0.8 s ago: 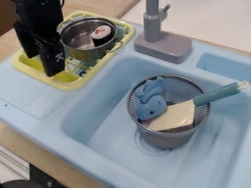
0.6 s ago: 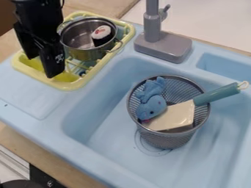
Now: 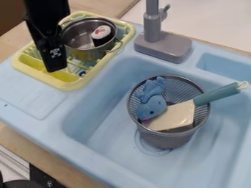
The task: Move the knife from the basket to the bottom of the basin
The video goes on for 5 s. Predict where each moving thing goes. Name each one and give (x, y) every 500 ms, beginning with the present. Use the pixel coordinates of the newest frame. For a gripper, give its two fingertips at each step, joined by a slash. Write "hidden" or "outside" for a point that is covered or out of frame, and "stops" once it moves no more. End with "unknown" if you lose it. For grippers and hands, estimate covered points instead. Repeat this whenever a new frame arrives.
toy knife with teal handle: (190, 108) (190, 108) (190, 108) (190, 108) (190, 108) (190, 108) (189, 109) (189, 106) (191, 91) (197, 84) (199, 79)
grey mesh basket: (168, 111) (168, 111) (168, 111) (168, 111) (168, 111) (168, 114) (168, 118) (166, 121) (161, 122) (159, 122) (159, 122)
blue plush toy: (151, 100) (151, 100) (151, 100) (151, 100) (151, 100) (149, 102) (147, 106) (144, 110) (141, 112) (146, 116) (151, 120)
black robot gripper: (57, 69)/(50, 52) (109, 82)/(99, 64) (156, 97)/(145, 71) (193, 109)/(180, 78) (209, 113)/(198, 84) (212, 112)/(204, 88) (209, 107)/(204, 89) (206, 100)/(203, 89) (203, 85)/(199, 76) (206, 80)/(201, 72) (208, 77)/(202, 69)

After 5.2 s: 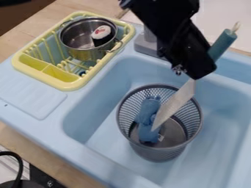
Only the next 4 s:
toy knife with teal handle: (195, 76) (203, 56) (201, 64) (182, 67) (178, 69) (171, 100) stops
black robot gripper: (205, 73)/(199, 66) (213, 54)/(208, 46) (216, 62)/(213, 53) (196, 69)/(195, 60) (191, 73)/(193, 64) (185, 81)/(194, 65) (167, 81)/(178, 61) (150, 81)/(162, 57) (132, 81)/(146, 53)

